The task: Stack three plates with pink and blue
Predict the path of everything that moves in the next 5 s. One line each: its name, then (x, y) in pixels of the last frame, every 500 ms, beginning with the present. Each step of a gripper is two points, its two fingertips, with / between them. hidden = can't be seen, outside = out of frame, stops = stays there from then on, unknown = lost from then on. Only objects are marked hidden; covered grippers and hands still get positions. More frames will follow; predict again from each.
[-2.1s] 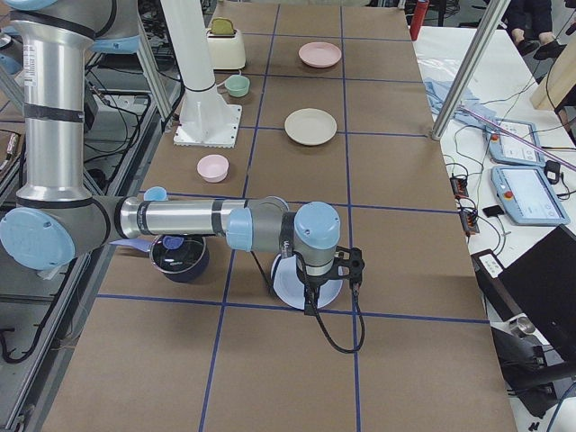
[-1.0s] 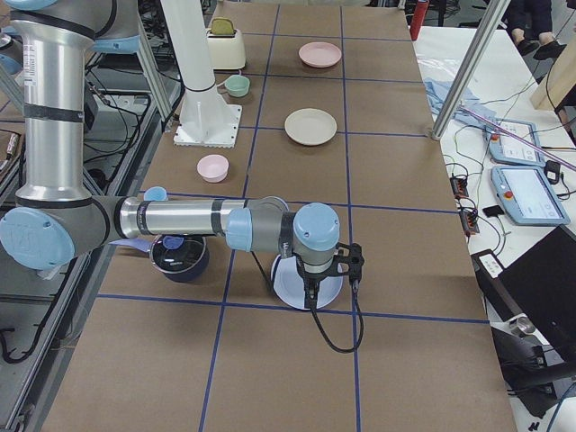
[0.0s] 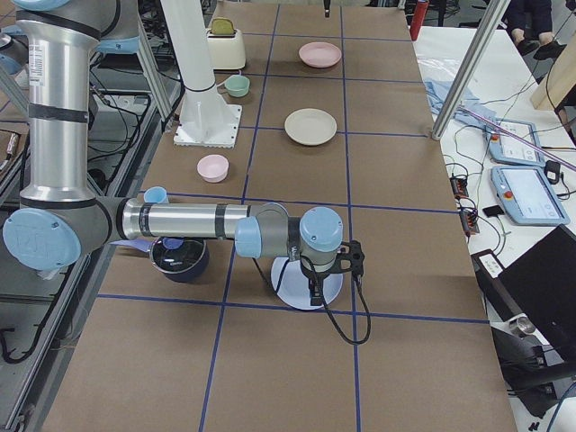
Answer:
pink plate: (320, 55) (320, 55) (320, 55) (320, 55) (317, 53) (320, 51) (328, 52) (333, 55) (333, 61) (332, 67) (323, 89)
light blue plate: (307, 279) (307, 279) (307, 279) (307, 279) (307, 277) (307, 275) (308, 272) (307, 268) (305, 265) (302, 261) (308, 237)
robot's left gripper: (327, 15)/(327, 19) (326, 29)/(326, 35) (322, 40)/(322, 46) (320, 46)/(320, 50) (318, 47)/(318, 47) (319, 37)/(319, 37) (329, 39)/(329, 39) (325, 48)/(325, 48) (325, 50)/(325, 49) (325, 57)/(325, 57) (318, 82)/(318, 82)
robot's right gripper: (313, 266)/(314, 297) (312, 268)/(313, 300) (312, 269)/(313, 301) (311, 269)/(313, 300) (309, 280)/(312, 311) (308, 308)/(313, 338) (303, 306)/(310, 335) (298, 308)/(305, 333) (299, 316)/(301, 322) (304, 296)/(304, 298) (311, 270)/(311, 272)

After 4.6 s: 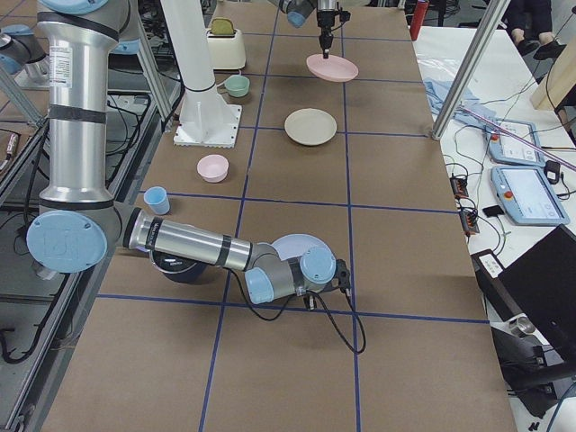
pink plate: (332, 67) (321, 93) (315, 109) (312, 118) (311, 125) stops
light blue plate: (301, 260) (310, 233) (316, 214) (321, 200) (324, 182) (322, 155) (320, 128) (318, 114) (316, 116) stops
robot's left gripper: (324, 60)/(325, 60) (316, 85)/(317, 85) (303, 101)/(303, 101) (302, 107)/(302, 108) (307, 97)/(311, 100) (318, 67)/(320, 71) (326, 38)/(325, 45) (335, 16)/(331, 24) stops
robot's right gripper: (304, 292)/(305, 294) (312, 267)/(312, 268) (319, 241)/(319, 242) (322, 229)/(322, 230) (322, 217)/(322, 218) (324, 177)/(324, 178) (315, 138)/(314, 139) (309, 131)/(309, 132) (310, 125)/(310, 128) (321, 124)/(318, 141) (329, 157)/(329, 176)

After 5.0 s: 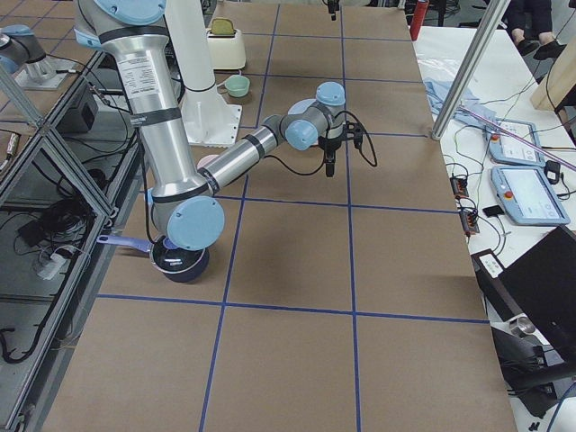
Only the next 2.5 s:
robot's left gripper: (337, 12)/(333, 21) (338, 2)/(334, 12) outside/(332, 2) outside/(325, 1) stops
robot's right gripper: (329, 157)/(329, 176) (334, 208)/(342, 232) (329, 260)/(339, 289) (321, 273)/(328, 304) (320, 272)/(323, 304) (313, 275)/(314, 307)

